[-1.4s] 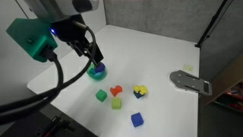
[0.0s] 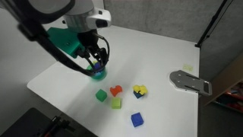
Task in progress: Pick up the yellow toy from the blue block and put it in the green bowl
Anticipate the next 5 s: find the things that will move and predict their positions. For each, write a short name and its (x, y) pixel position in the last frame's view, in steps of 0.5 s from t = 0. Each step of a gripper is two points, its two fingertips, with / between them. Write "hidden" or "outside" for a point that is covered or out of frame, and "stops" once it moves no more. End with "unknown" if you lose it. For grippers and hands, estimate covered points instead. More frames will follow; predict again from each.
yellow toy: (140, 90) (140, 90) (140, 90) (140, 90) (140, 90) (140, 90) (140, 89) (134, 77) (116, 71) (94, 70) (86, 70)
gripper: (102, 68)/(89, 59) (115, 73)/(105, 64) (130, 75)/(122, 66) (140, 83)/(134, 72) (141, 93)/(136, 82) (140, 94)/(136, 84) (138, 93)/(135, 87) (134, 80)/(132, 76) (112, 71)/(109, 67) (91, 73)/(87, 69) (81, 74)/(77, 72)

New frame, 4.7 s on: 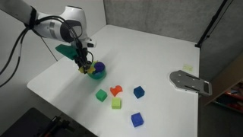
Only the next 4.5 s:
yellow toy: (87, 70) (86, 70) (86, 71) (86, 72) (88, 73) stops
gripper: (86, 74)/(82, 71) (81, 74)/(76, 72) (81, 74)/(77, 72) (85, 74)/(80, 72) (89, 72)/(83, 69) (91, 68)/(82, 64) (97, 60)/(88, 56) (103, 53)/(93, 49) (104, 50)/(91, 45) (99, 45)/(84, 39)

